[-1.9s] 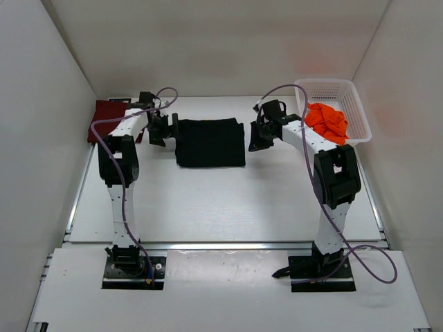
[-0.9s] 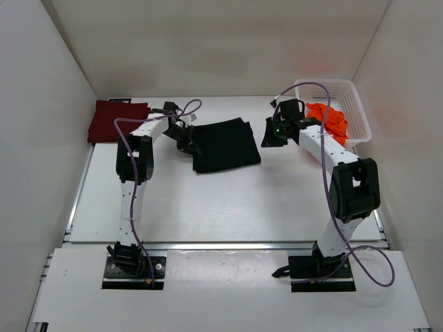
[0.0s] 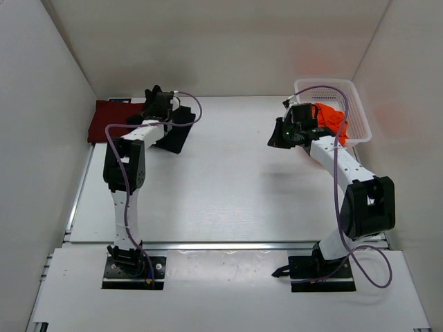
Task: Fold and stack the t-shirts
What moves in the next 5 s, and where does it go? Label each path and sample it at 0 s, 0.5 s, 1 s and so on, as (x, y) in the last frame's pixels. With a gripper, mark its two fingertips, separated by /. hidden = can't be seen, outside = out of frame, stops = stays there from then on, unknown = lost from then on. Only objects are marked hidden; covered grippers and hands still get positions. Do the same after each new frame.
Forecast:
black folded t-shirt: (166, 127) (130, 119) (120, 124) stops
orange t-shirt: (326, 124) (326, 124) (326, 124) (326, 124) (325, 126) (317, 119) (288, 80) (245, 79) (215, 149) (212, 160) (213, 141)
robot's left gripper: (141, 114)/(141, 114) (110, 102)/(110, 103) (88, 117)/(97, 122) (87, 111)/(105, 118) (166, 137)/(183, 150) (162, 163)/(179, 172) (161, 160)/(179, 169) (138, 151)/(158, 156) (140, 155)/(161, 163) (149, 183)/(168, 192) (165, 194)/(165, 194)
robot's right gripper: (268, 143)/(270, 143) (264, 138)/(265, 138) (256, 136)/(258, 136) (261, 134)/(264, 134) (329, 109)/(350, 114) (333, 131)/(335, 132) (342, 55)/(344, 55) (261, 37)/(263, 36) (253, 128)/(266, 128) (232, 174)/(247, 170) (246, 174)/(248, 174)

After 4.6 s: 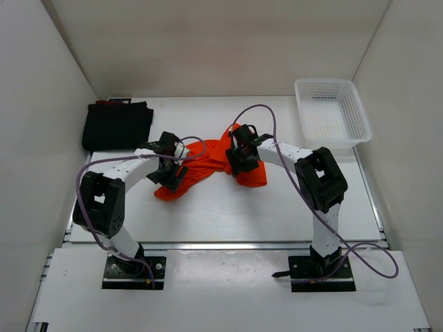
orange t-shirt: (212, 160) (214, 136) (215, 133) (217, 165) (211, 178) (209, 180) stops
robot's left gripper: (158, 183)/(173, 191) (162, 181)/(162, 181) (150, 105)/(150, 105) (150, 189)/(150, 189) (126, 207)/(140, 222) (110, 207)/(130, 213) (128, 213)/(145, 216) (128, 209)/(145, 212) (129, 212)/(146, 215) (132, 212)/(146, 215) (141, 212)/(141, 212)
robot's right gripper: (234, 175)/(245, 172) (247, 157)/(249, 157) (283, 103)/(285, 104) (272, 195)/(275, 195) (276, 216)/(283, 218) (263, 219)/(279, 222) (261, 220)/(287, 220) (268, 191)/(294, 178) (271, 188)/(296, 177) (263, 221)/(286, 216) (262, 219)/(268, 218)

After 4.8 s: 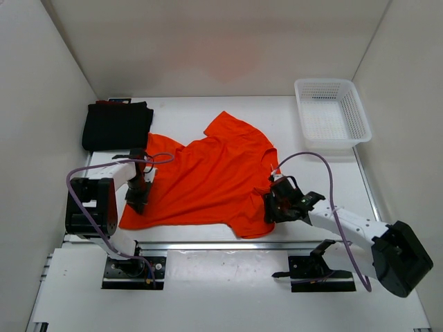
orange t-shirt: (208, 181) (208, 181) (214, 165) (221, 150) (224, 145) (224, 145) (223, 146) (230, 140) (229, 149) (222, 169) (227, 151)
robot's left gripper: (139, 212)/(141, 213) (143, 211)/(143, 211) (144, 120)/(144, 120) (187, 177)/(193, 186) (233, 166)/(241, 178) (249, 164)/(257, 174) (235, 171)/(242, 178) (223, 178)/(223, 178) (163, 89)/(163, 89) (148, 195)/(148, 195) (164, 68)/(164, 68)
robot's right gripper: (265, 220)/(275, 219) (263, 221)/(265, 221) (268, 113)/(270, 113) (264, 142)/(266, 141) (283, 133)/(285, 134) (286, 127)/(288, 127) (291, 126)/(293, 126) (296, 126)/(298, 126) (305, 105)/(308, 105) (284, 202)/(286, 202) (299, 70)/(302, 70)

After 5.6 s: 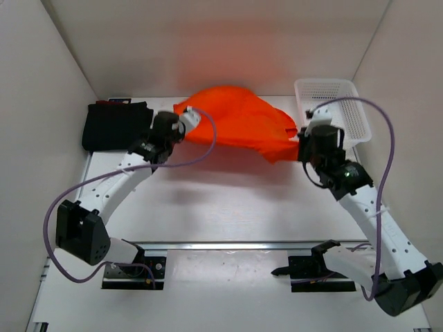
orange t-shirt: (237, 121) (220, 170) stops
robot's left gripper: (164, 131)/(164, 131) (152, 192)/(152, 192) (150, 180)/(150, 180) (143, 163)/(152, 174) (127, 157)/(142, 167) (126, 187)/(143, 190) (136, 191)/(136, 191) (137, 193)/(137, 193) (137, 196)/(137, 196) stops
robot's right gripper: (300, 144)/(302, 144) (284, 201)/(286, 201) (281, 174)/(283, 174) (276, 166)/(280, 165) (277, 159)/(289, 157) (280, 202)/(292, 203) (288, 200)/(290, 200) (291, 197)/(299, 199) (293, 203)/(294, 204) (290, 202)/(293, 205) (288, 201)/(289, 202)

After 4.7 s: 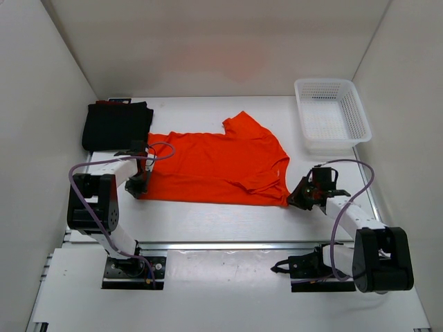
orange t-shirt: (218, 166) (219, 168) (215, 177) (210, 185) stops
robot's left gripper: (137, 197)/(137, 197) (135, 198)/(135, 198) (130, 216)/(130, 216) (107, 206)/(126, 214) (214, 171)/(216, 191) (251, 198)/(247, 214) (247, 207)/(246, 213) (242, 202)/(242, 202) (234, 186)/(234, 186) (229, 187)/(235, 193) (228, 187)/(235, 192)
robot's right gripper: (288, 199)/(291, 202) (298, 201)/(300, 202) (302, 210)/(304, 211) (297, 189)/(305, 191) (278, 187)/(284, 189) (292, 202)/(296, 204) (291, 207)/(294, 209) (292, 206)/(294, 207) (289, 205)/(290, 206) (271, 201)/(272, 202) (269, 206)/(271, 206)

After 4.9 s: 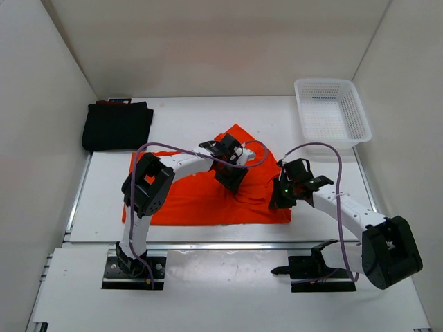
robot's left gripper: (228, 187)/(236, 193) (227, 187)/(234, 192) (227, 187)/(235, 193) (221, 185)/(230, 191) (216, 186)/(229, 196) (213, 170)/(228, 182) (139, 188)/(159, 197) (135, 190)/(155, 199) (153, 171)/(170, 183) (222, 175)/(232, 190) (226, 186)/(234, 201)
robot's right gripper: (269, 206)/(271, 207) (267, 203)/(268, 204) (265, 199)/(266, 199) (260, 190)/(262, 190) (259, 171)/(265, 173) (269, 199)/(277, 200) (273, 201)/(274, 201) (295, 202)/(298, 203) (274, 175)/(281, 176) (258, 187)/(266, 188) (256, 192)/(262, 194)

